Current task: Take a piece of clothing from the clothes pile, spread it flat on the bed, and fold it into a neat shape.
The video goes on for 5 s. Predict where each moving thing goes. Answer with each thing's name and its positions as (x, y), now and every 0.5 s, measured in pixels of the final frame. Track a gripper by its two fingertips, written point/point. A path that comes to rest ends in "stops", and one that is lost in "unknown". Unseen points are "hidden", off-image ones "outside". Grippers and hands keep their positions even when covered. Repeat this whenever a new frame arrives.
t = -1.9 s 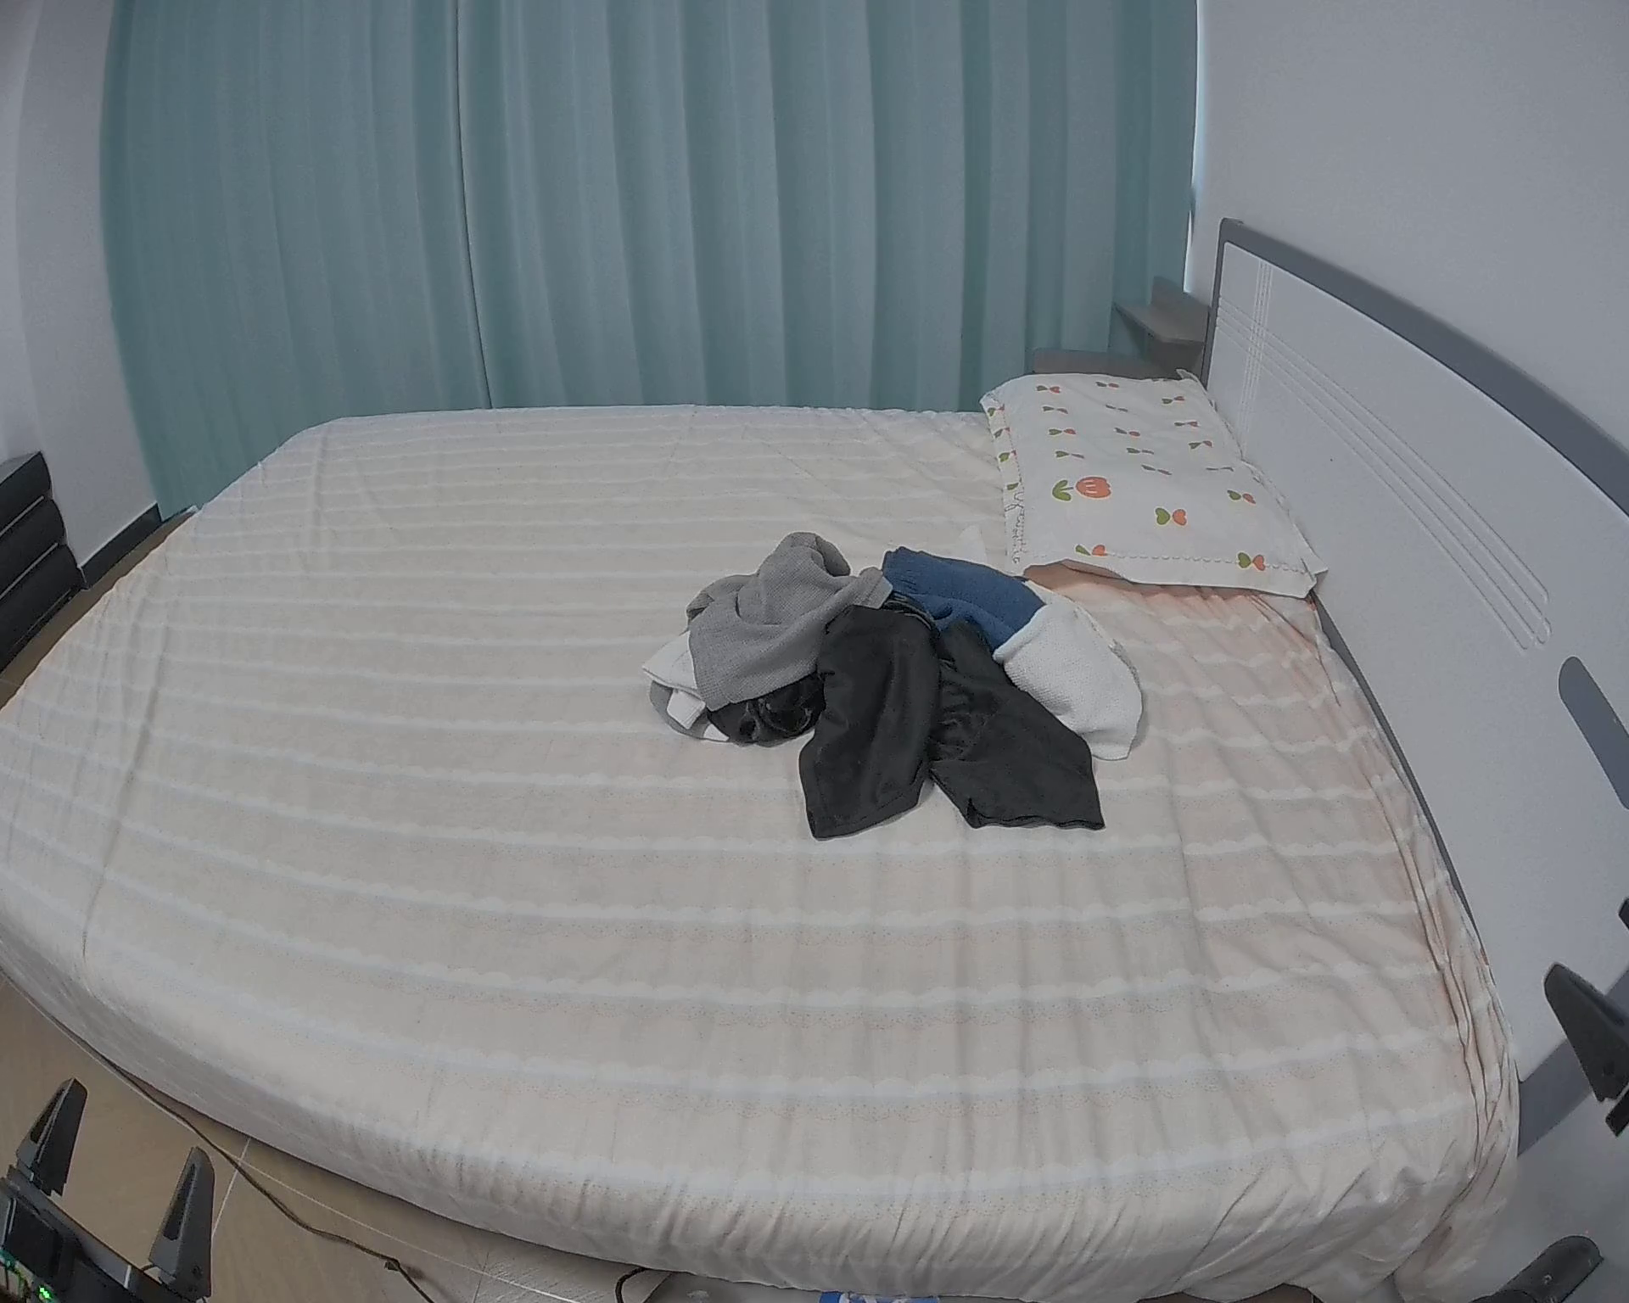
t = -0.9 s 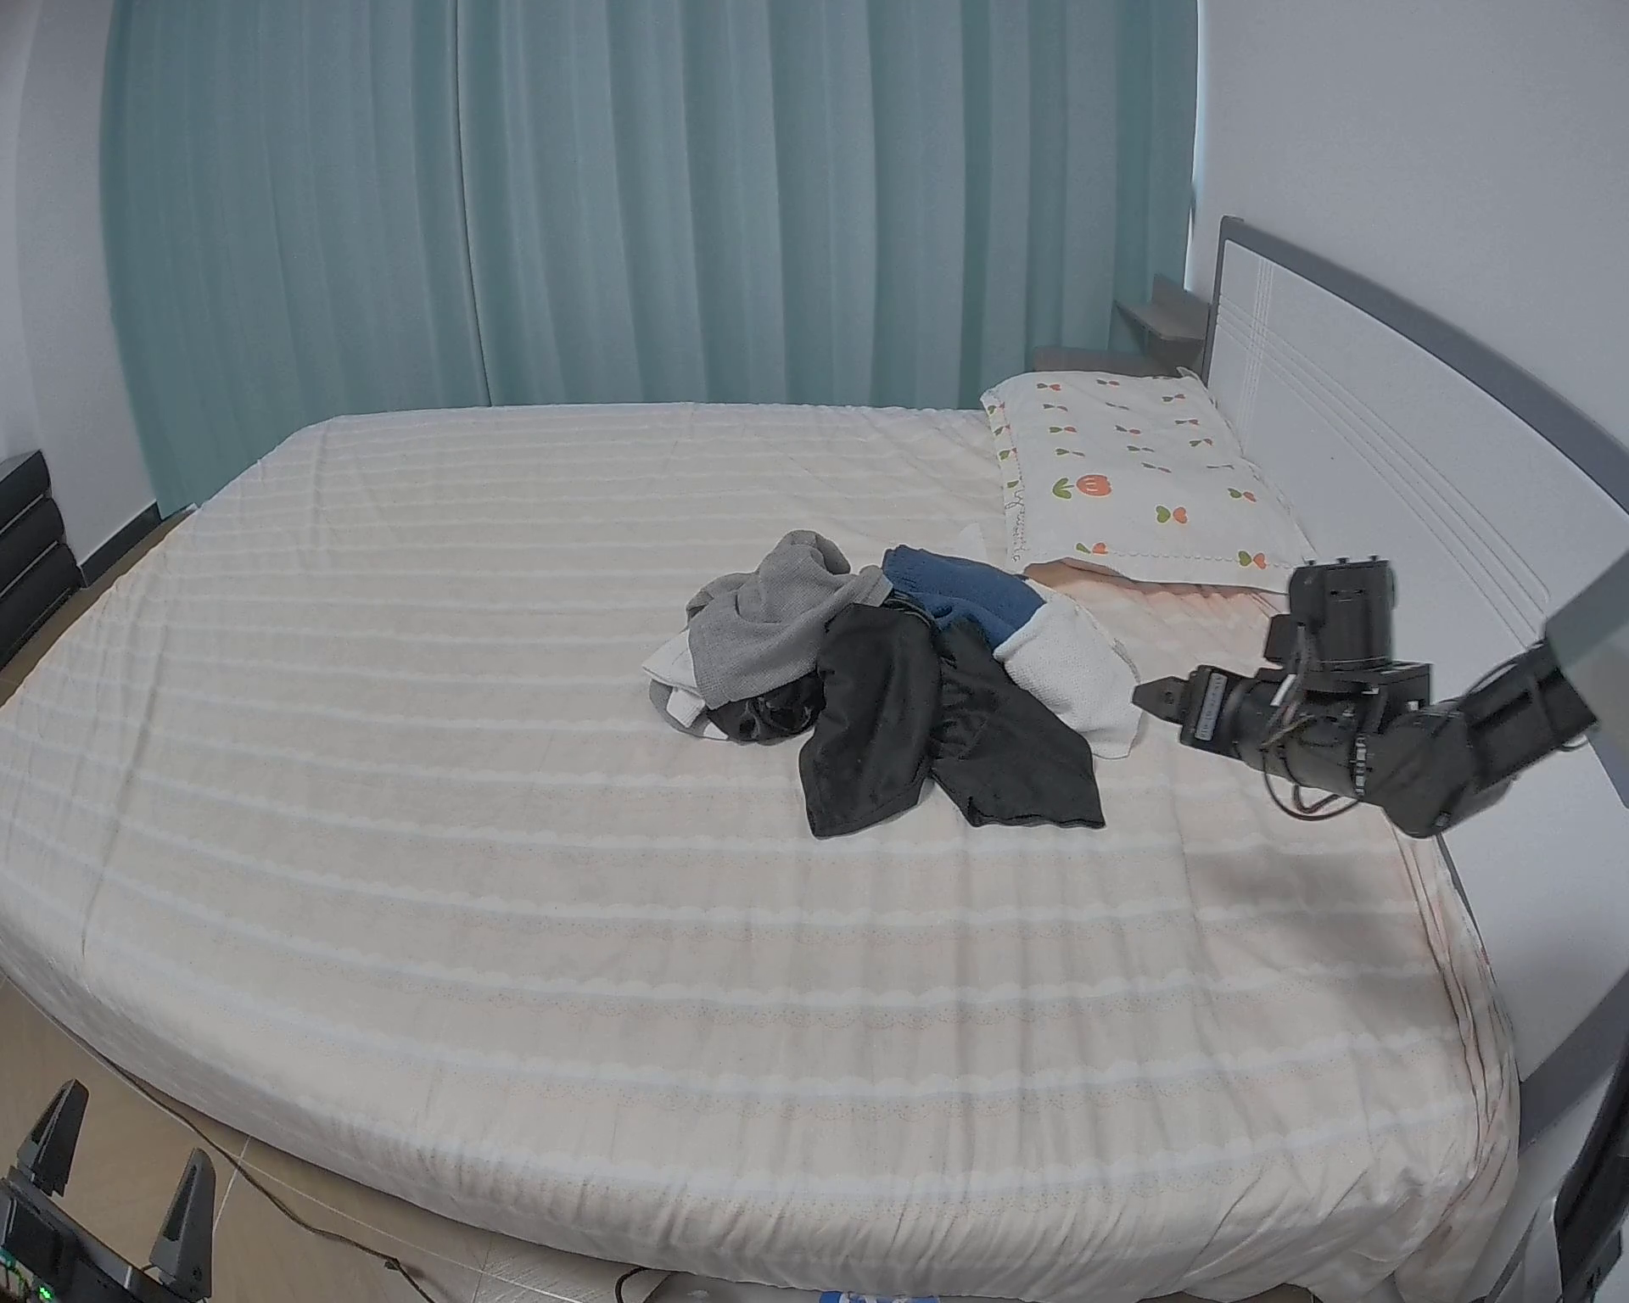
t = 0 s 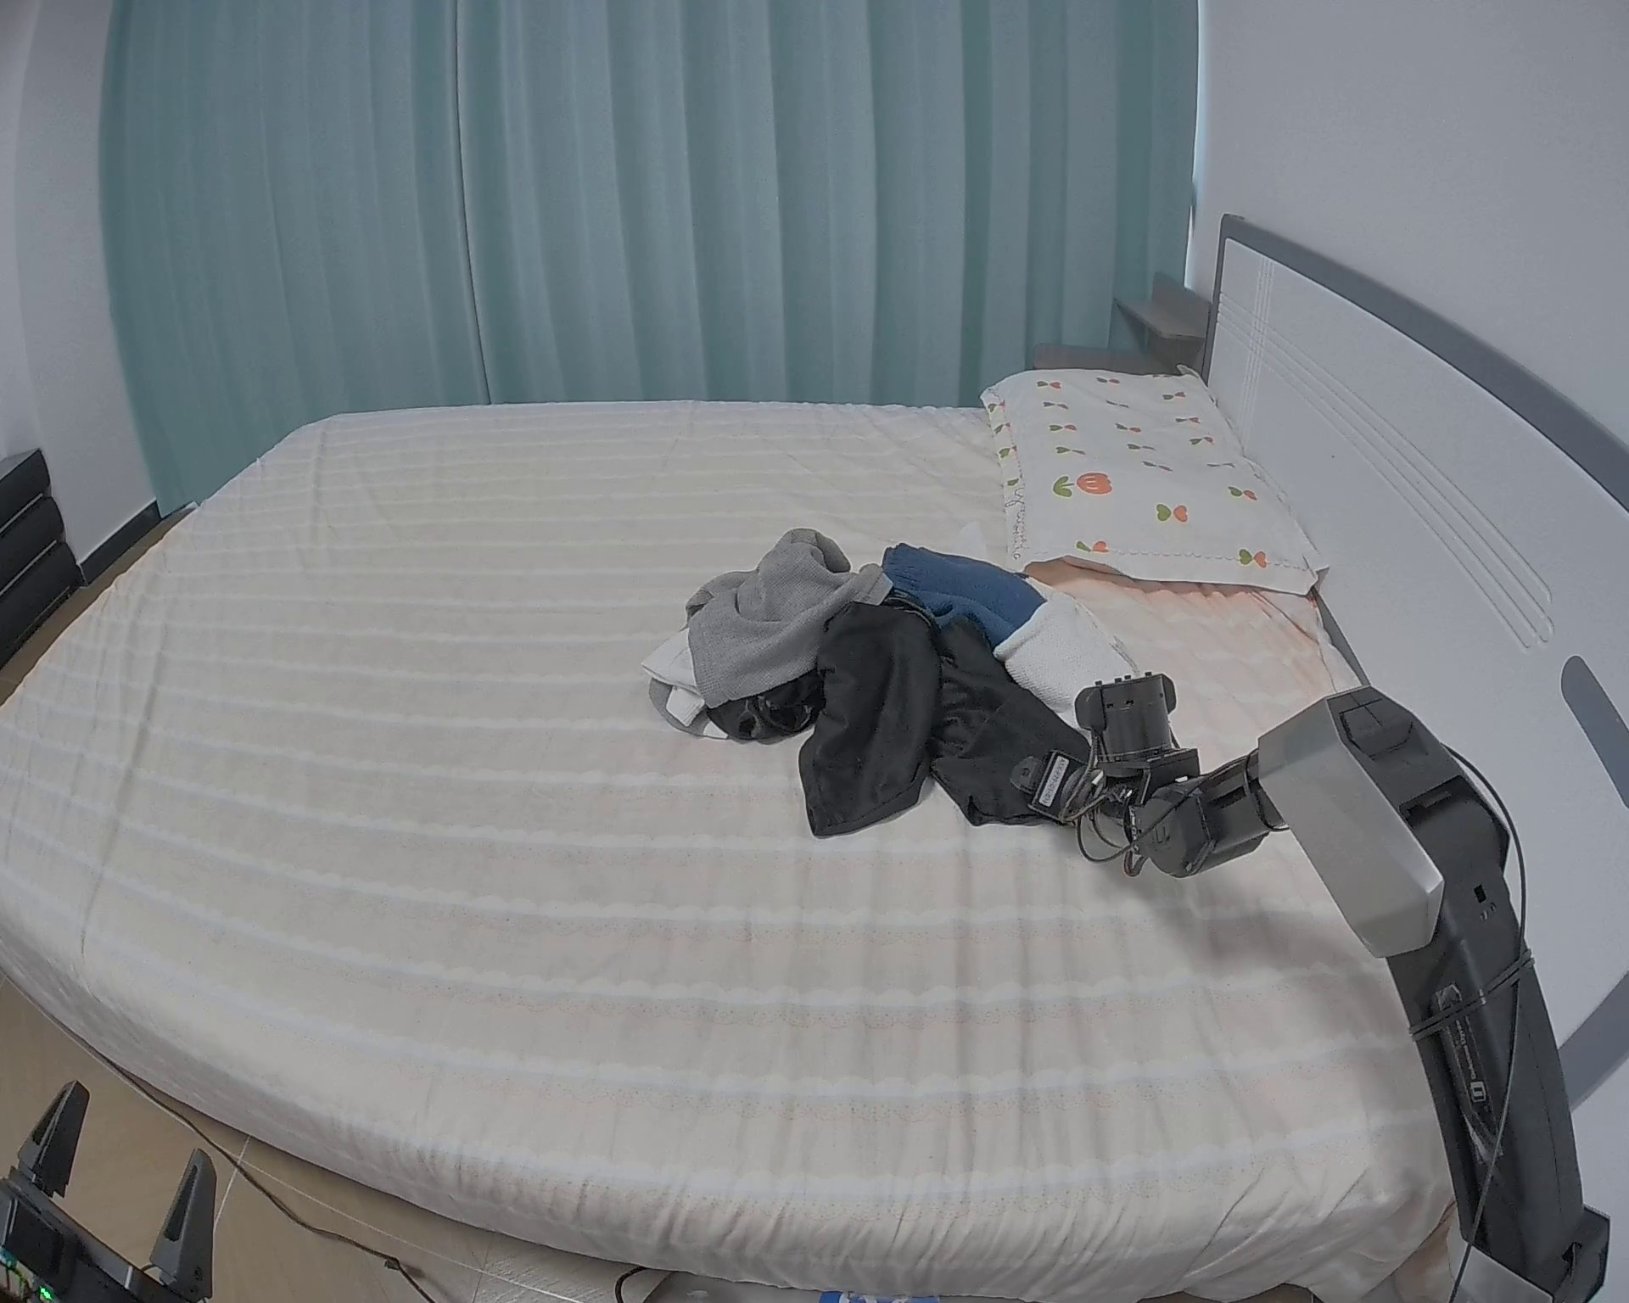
black T-shirt: (937, 720) (937, 721) (940, 729) (952, 747) (982, 763) (1030, 773) (1041, 789) (1041, 804) (1041, 801) (1042, 801) (1046, 817)
robot's left gripper: (83, 1086)/(200, 1153) (83, 1086)/(200, 1153) (82, 1085)/(200, 1152) (81, 1085)/(198, 1151) (23, 1026)/(118, 1086) (85, 834)/(186, 879) (420, 861)/(552, 904) (696, 887)/(835, 924) (783, 890)/(909, 918) (818, 818)/(936, 820) (791, 814)/(871, 800)
robot's right gripper: (1026, 763)/(1110, 801) (1056, 774)/(1072, 781) (1066, 799)/(1071, 802) (1078, 838)/(1083, 842) (1124, 634)/(1129, 640) (1152, 563)/(1155, 570) (1195, 600)/(1198, 608) (1201, 626)/(1204, 634) (1203, 621)/(1206, 628) (1215, 610)/(1217, 617) (1261, 573)/(1262, 581)

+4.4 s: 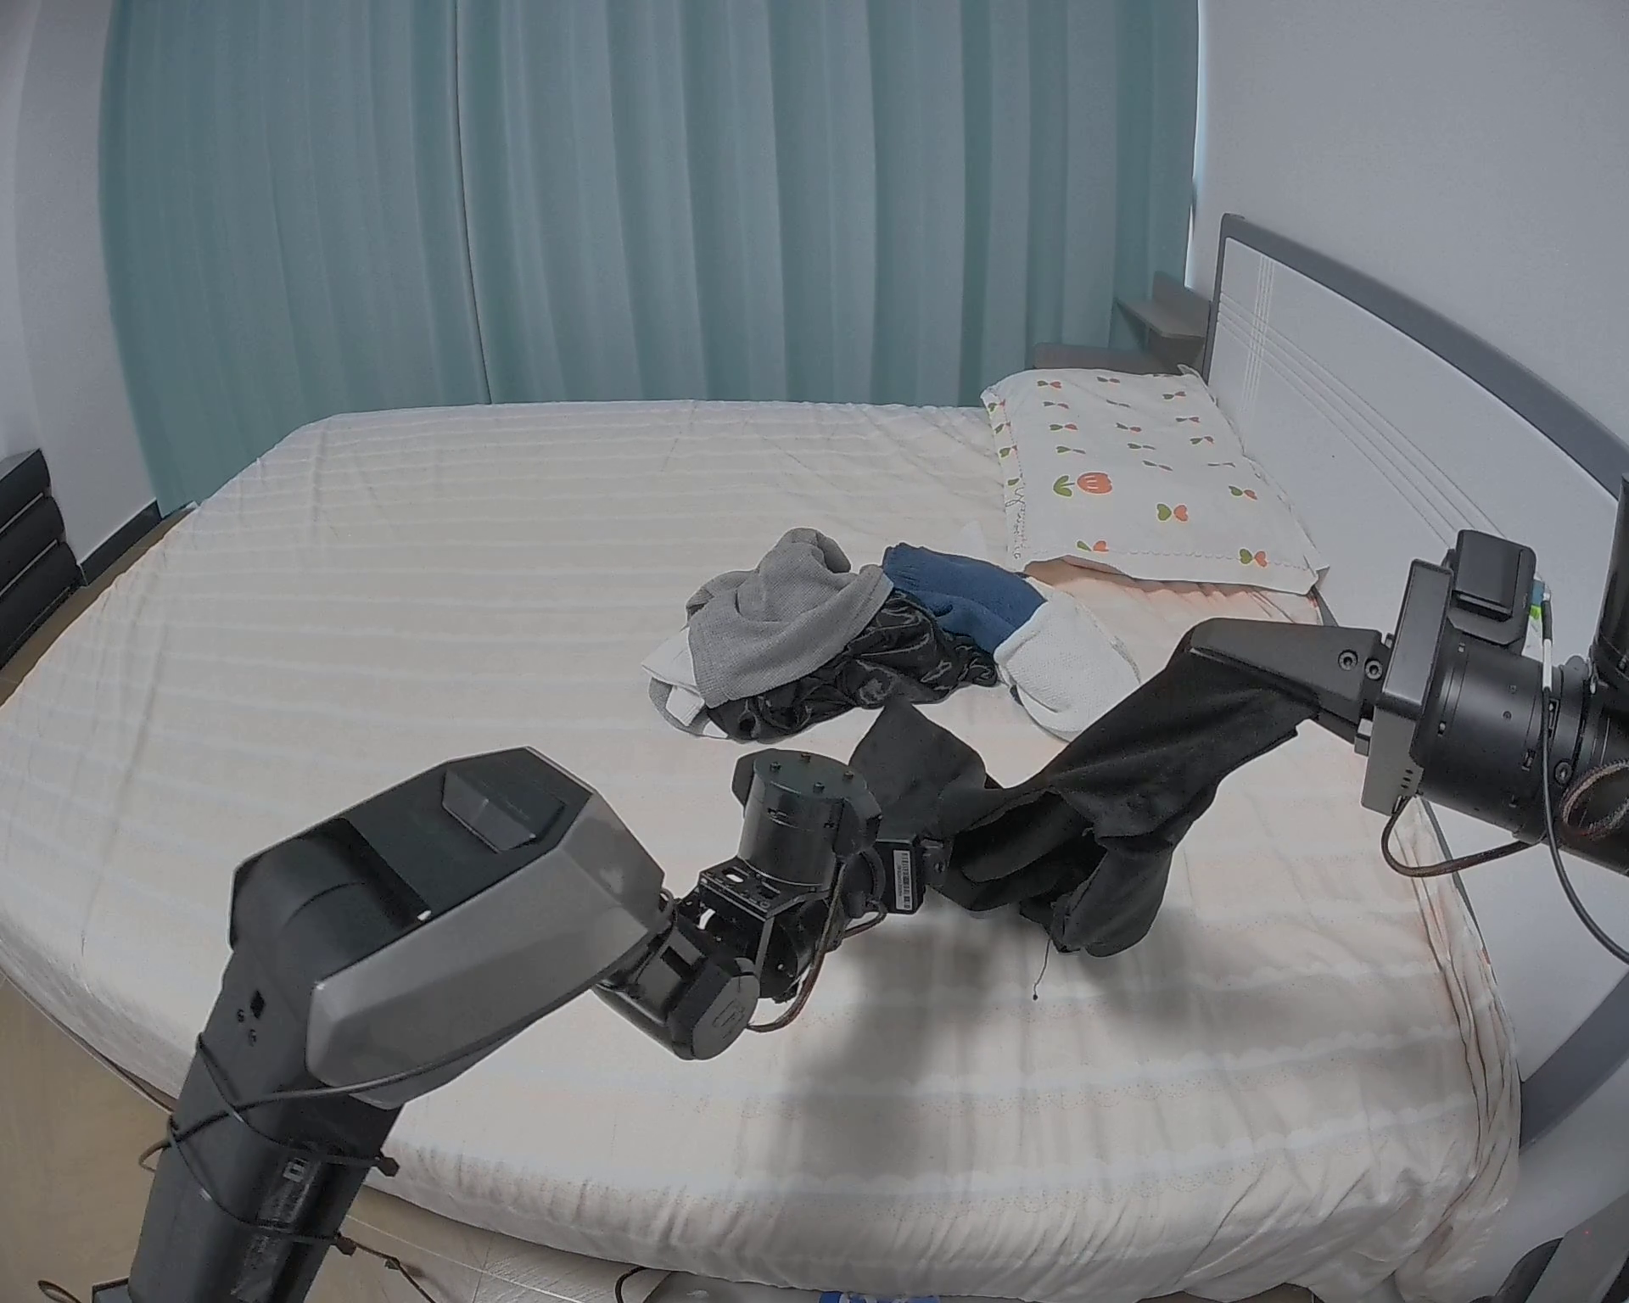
black T-shirt: (1041, 799) (1045, 815) (1050, 831) (1007, 788) (962, 825) (939, 904) (926, 908) (937, 896) (962, 898) (982, 892) (985, 874)
robot's left gripper: (818, 822)/(938, 827) (784, 815)/(883, 799) (784, 826)/(791, 825) (708, 713)/(717, 709) (668, 707)/(677, 702) (679, 853)/(685, 847) (687, 880)/(693, 874) (678, 862)/(684, 855) (670, 861)/(676, 854) (654, 847)/(660, 840) (642, 834)/(647, 827)
robot's right gripper: (1212, 613)/(1214, 621) (1257, 572)/(1259, 581) (1270, 586)/(1271, 594) (1224, 451)/(1227, 459) (1211, 502)/(1213, 508) (1150, 723)/(1154, 728) (1133, 754)/(1137, 759) (1130, 748)/(1134, 754) (1122, 744)/(1126, 749) (1123, 732)/(1127, 737) (1124, 693)/(1127, 699)

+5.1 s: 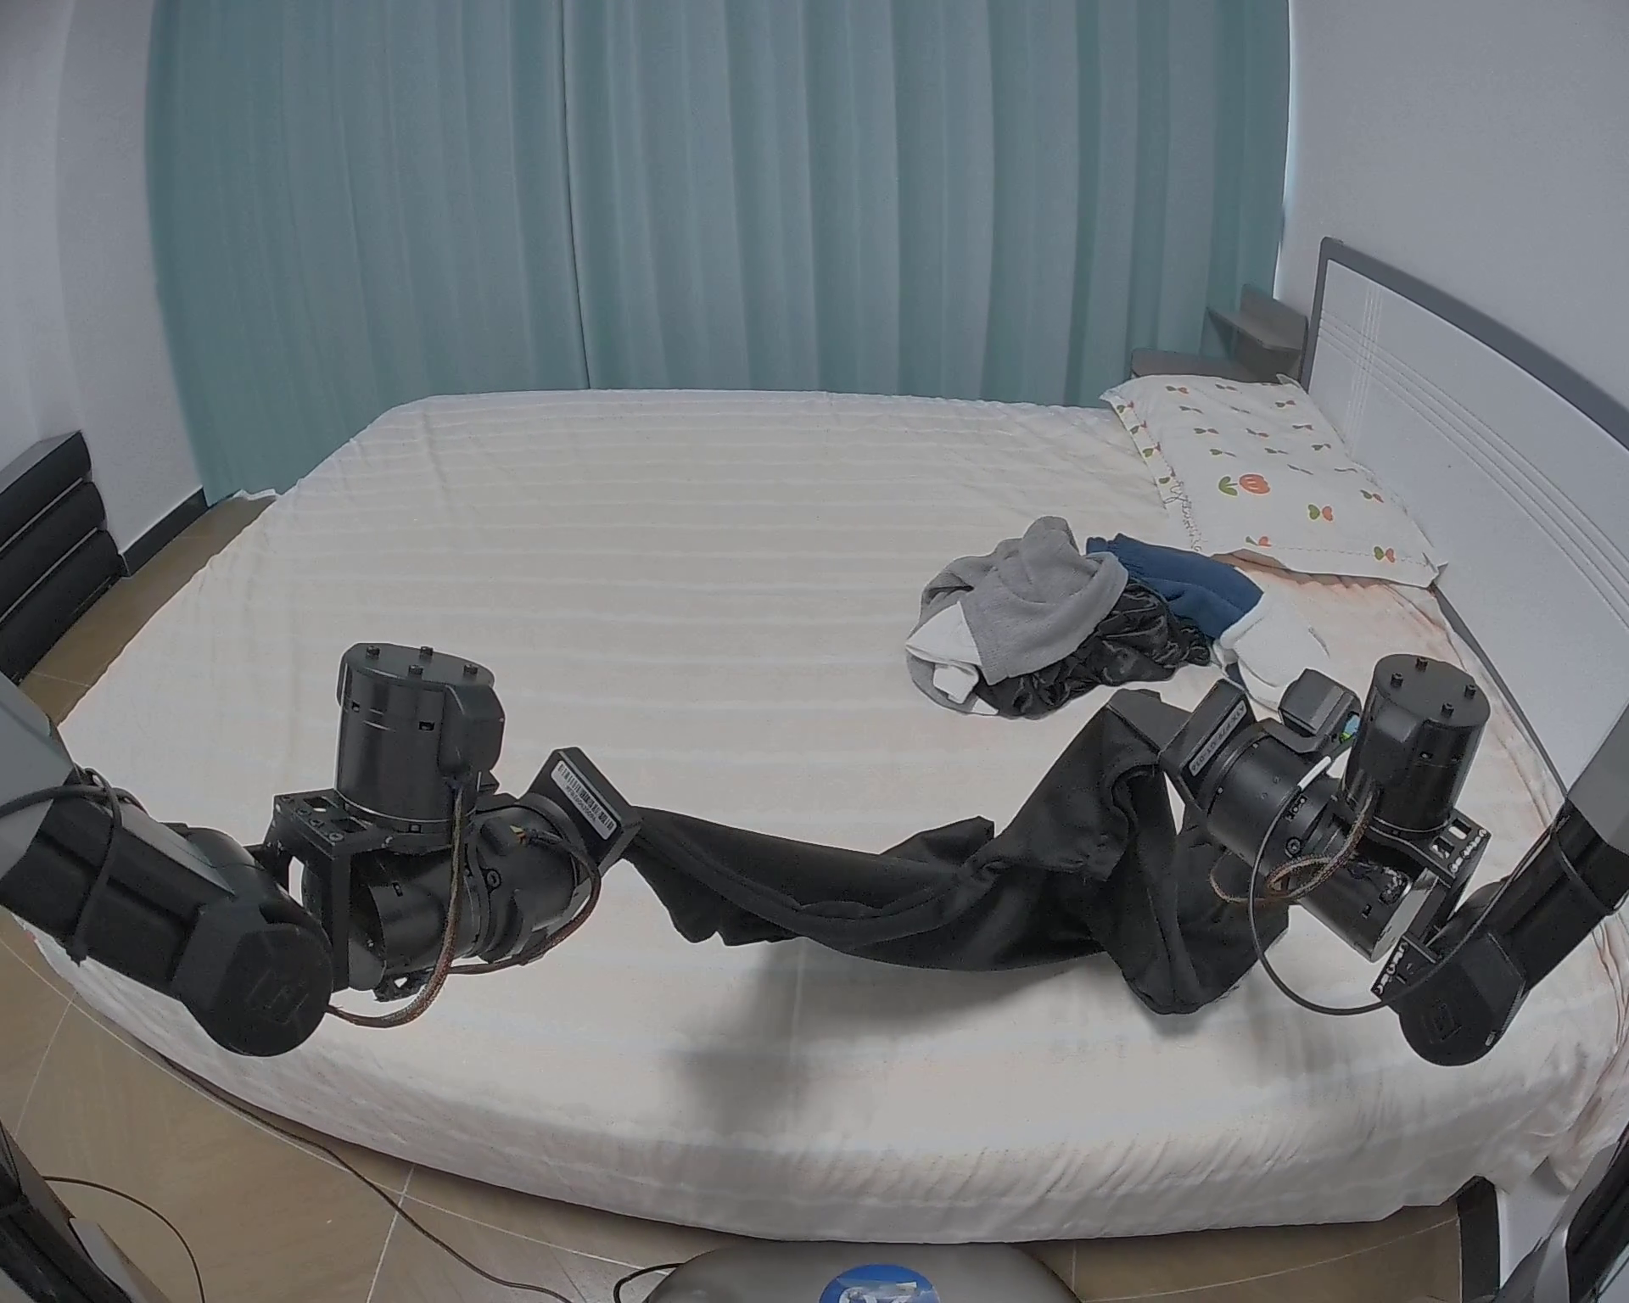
black T-shirt: (985, 870) (987, 870) (989, 870) (991, 876) (992, 881) (989, 819) (987, 738) (1003, 643) (996, 667) (966, 762) (951, 868)
robot's left gripper: (640, 832)/(645, 824) (636, 825)/(642, 818) (637, 831)/(643, 824) (638, 832)/(644, 825) (653, 848)/(659, 840) (641, 827)/(648, 819) (584, 665)/(590, 655) (554, 474)/(560, 464) (631, 522)/(636, 513) (677, 579)/(681, 572) (712, 677)/(716, 671)
robot's right gripper: (1126, 687)/(1129, 692) (1120, 681)/(1123, 687) (1120, 676)/(1123, 681) (1126, 676)/(1129, 681) (1125, 698)/(1128, 703) (1215, 637)/(1218, 642) (1405, 304)/(1405, 314) (1405, 104)/(1407, 113) (1294, 167)/(1298, 174) (1227, 312)/(1230, 318) (1174, 523)/(1178, 528)

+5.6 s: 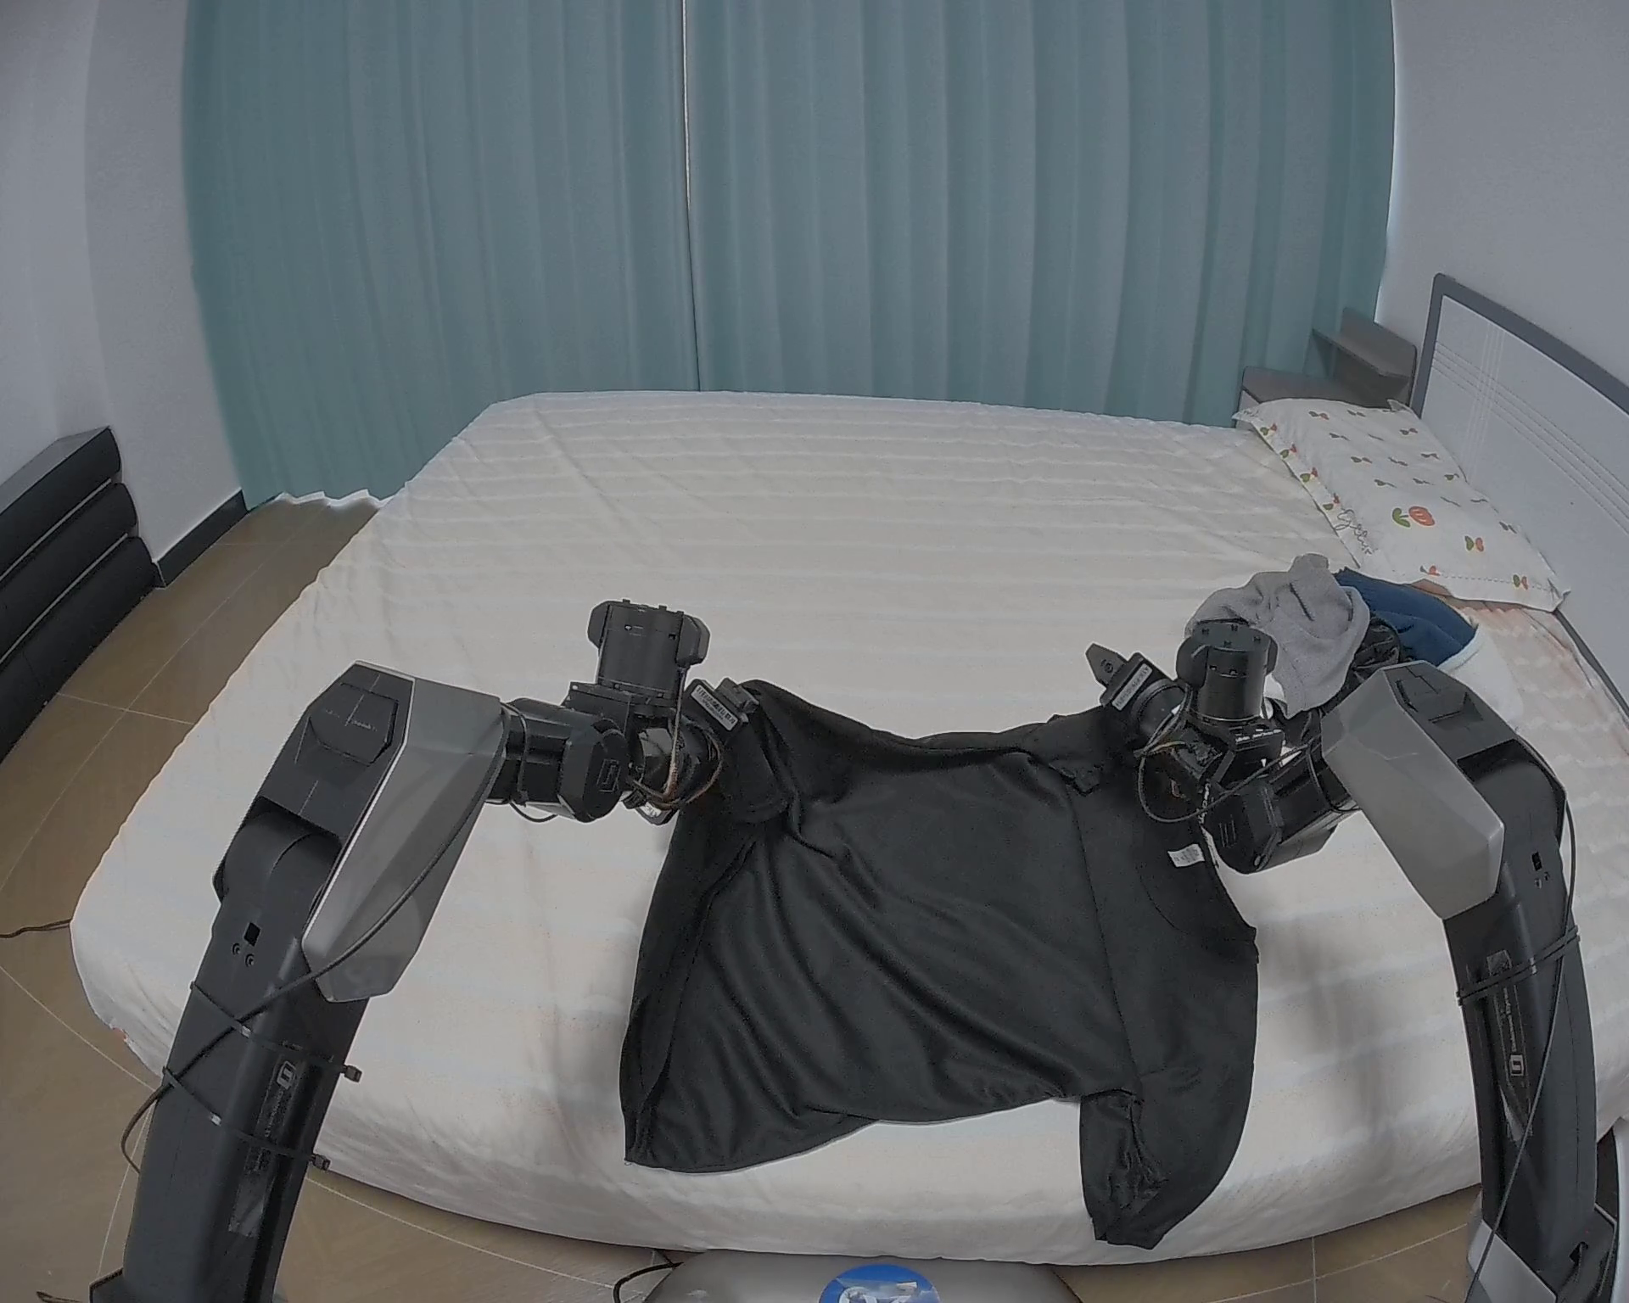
black T-shirt: (942, 931) (940, 931) (939, 935) (939, 939) (939, 939) (938, 936) (934, 921) (932, 891) stops
robot's left gripper: (683, 787)/(750, 706) (645, 782)/(708, 700) (600, 763)/(656, 676) (579, 723)/(628, 627) (573, 798)/(630, 702) (582, 929)/(645, 836) (605, 988)/(668, 893) stops
robot's right gripper: (1102, 642)/(1163, 693) (1114, 665)/(1180, 721) (1131, 672)/(1197, 729) (1150, 714)/(1212, 778) (1187, 792)/(1247, 858) (1199, 884)/(1256, 949) (1200, 953)/(1253, 1015) (1194, 975)/(1252, 1030) (1187, 978)/(1252, 1026) (1185, 994)/(1218, 1013) (1255, 985)/(1258, 988)

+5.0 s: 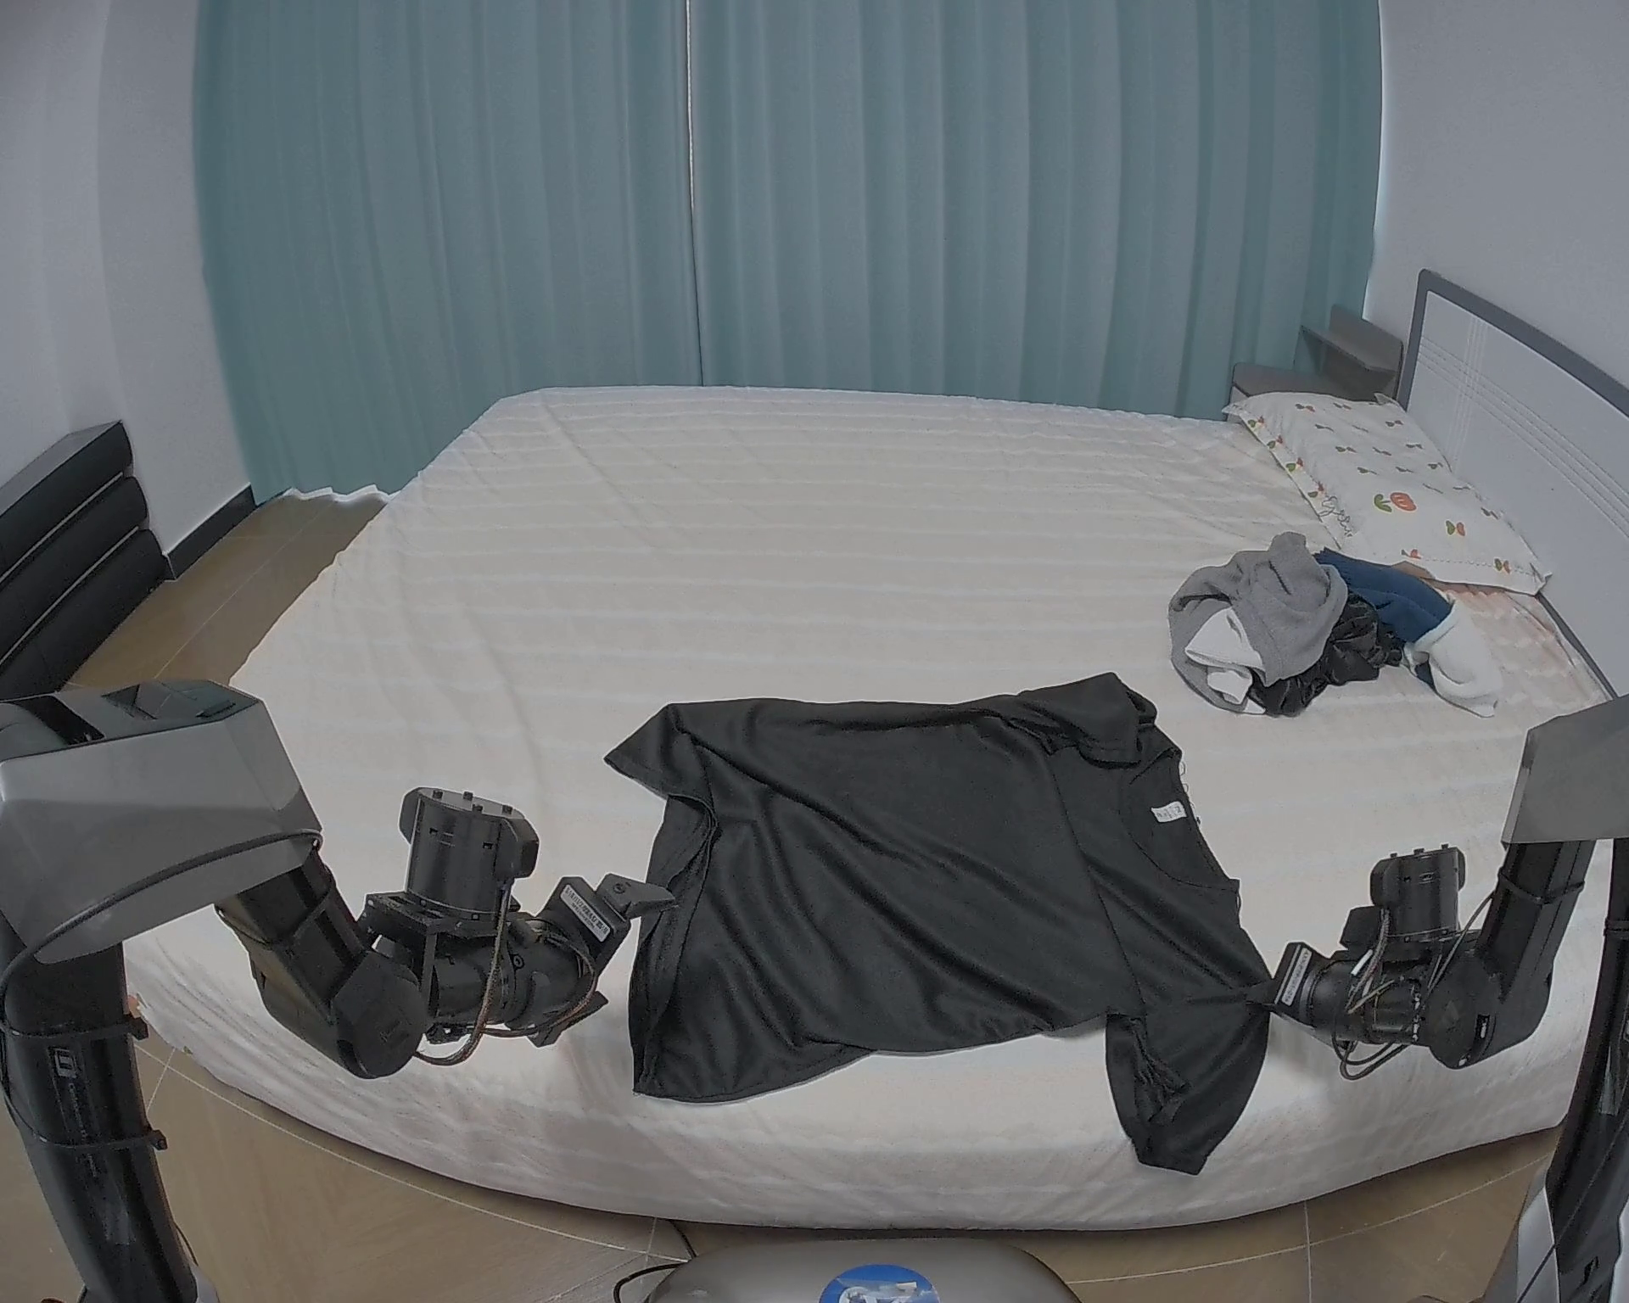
robot's left gripper: (603, 993)/(668, 899) (600, 1006)/(682, 928) (613, 1047)/(714, 992) (618, 1055)/(722, 1007) (628, 1053)/(728, 1012) (639, 1049)/(645, 1047) (544, 1046)/(551, 1045) (534, 1060)/(540, 1059) (553, 1057)/(559, 1055) stops
robot's right gripper: (1255, 985)/(1258, 988) (1292, 947)/(1295, 950) (1292, 950)/(1295, 952) (1291, 948)/(1294, 951) (1287, 951)/(1290, 953) (1285, 952)/(1288, 955) (1284, 946)/(1287, 949) (1278, 955)/(1281, 957) (1241, 947)/(1305, 987) (1224, 1031)/(1292, 1048) (1250, 1073)/(1254, 1073)

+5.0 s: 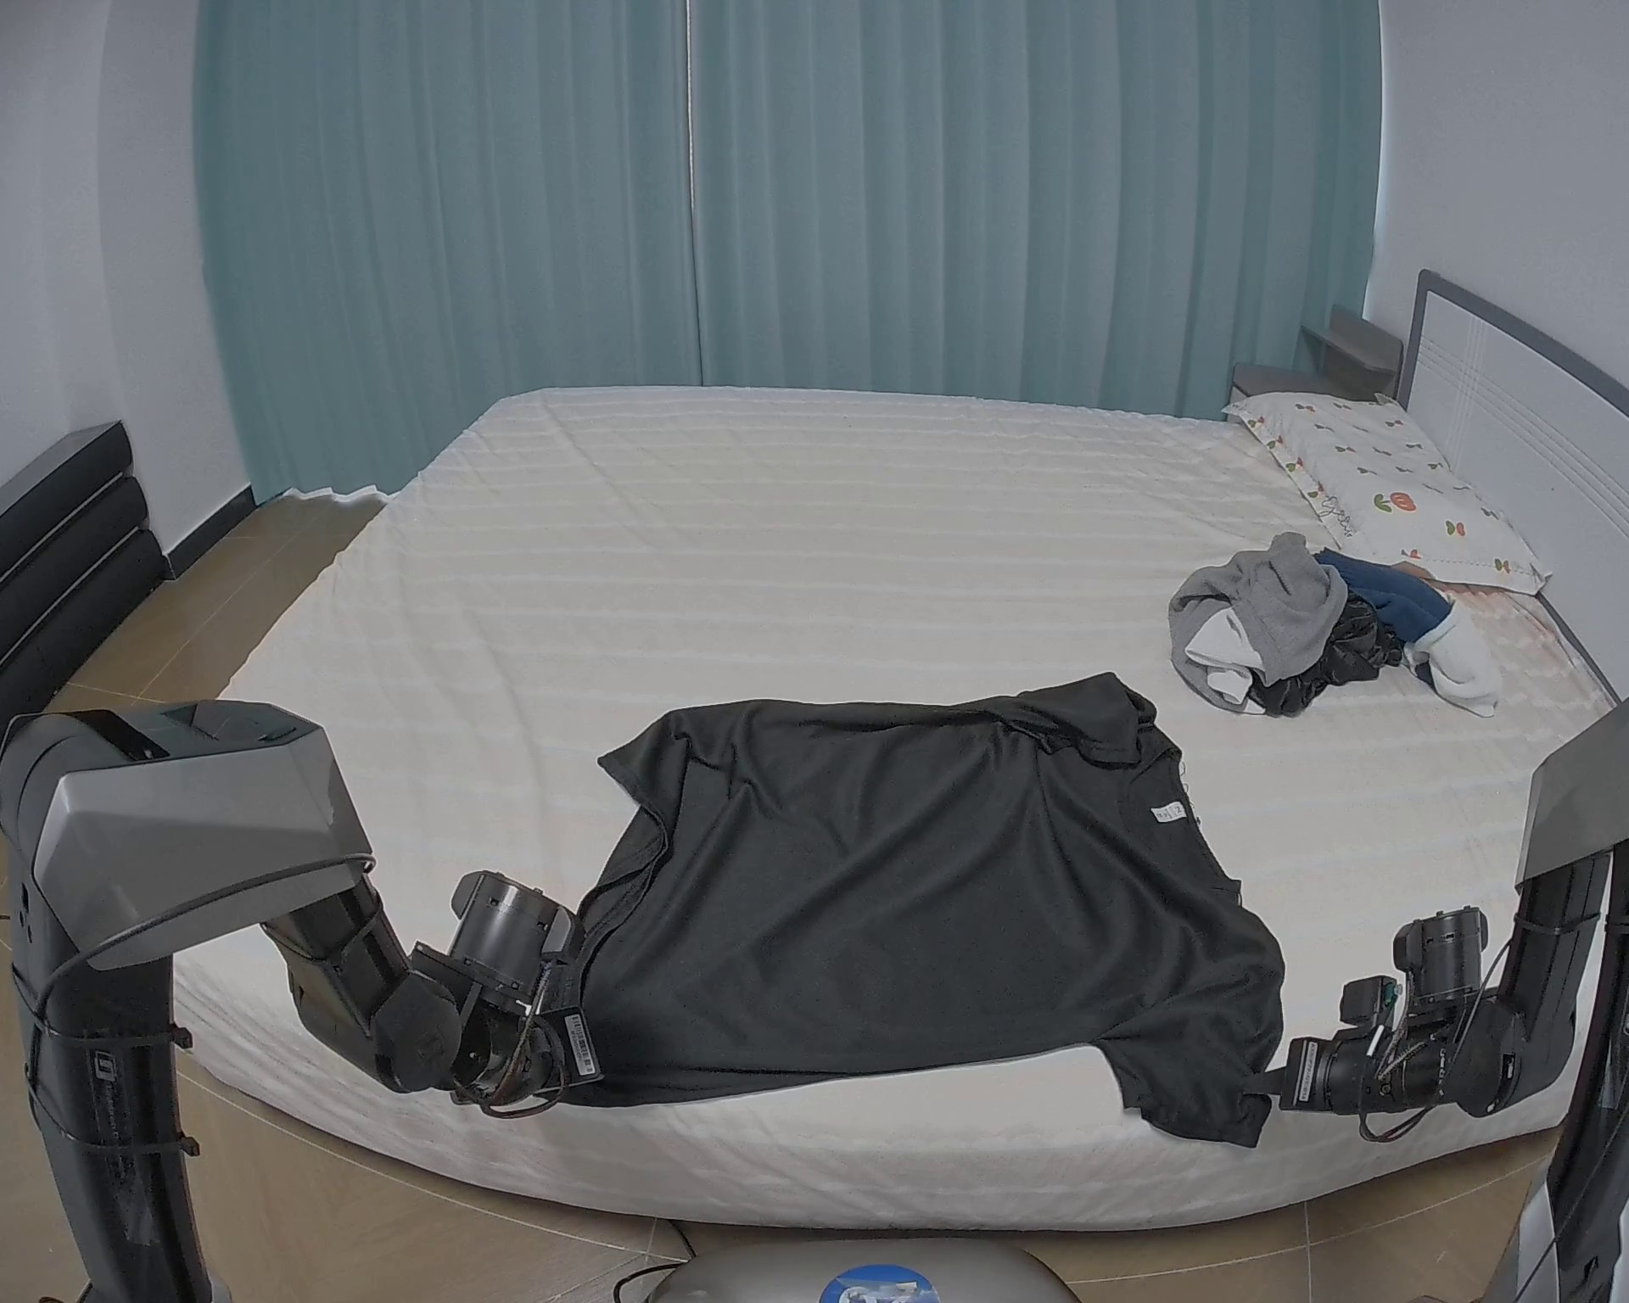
black T-shirt: (934, 904) (924, 916) (916, 929) (916, 929) (916, 954) (916, 980) (916, 1000) (917, 1011) (919, 1028) stops
robot's left gripper: (553, 1061)/(559, 1060) (527, 1071)/(534, 1070) (515, 1088)/(528, 1087) (473, 1055)/(590, 1038) (512, 1005)/(614, 949) (522, 966)/(606, 888) (539, 870)/(606, 780) (562, 853)/(620, 762) (555, 838)/(619, 759) (562, 859)/(629, 785) (586, 805)/(589, 800)
robot's right gripper: (1250, 1073)/(1254, 1073) (1273, 1123)/(1277, 1122) (1253, 1131)/(1298, 1121) (1231, 1018)/(1295, 1051) (1201, 880)/(1238, 946) (1172, 926)/(1212, 990) stops

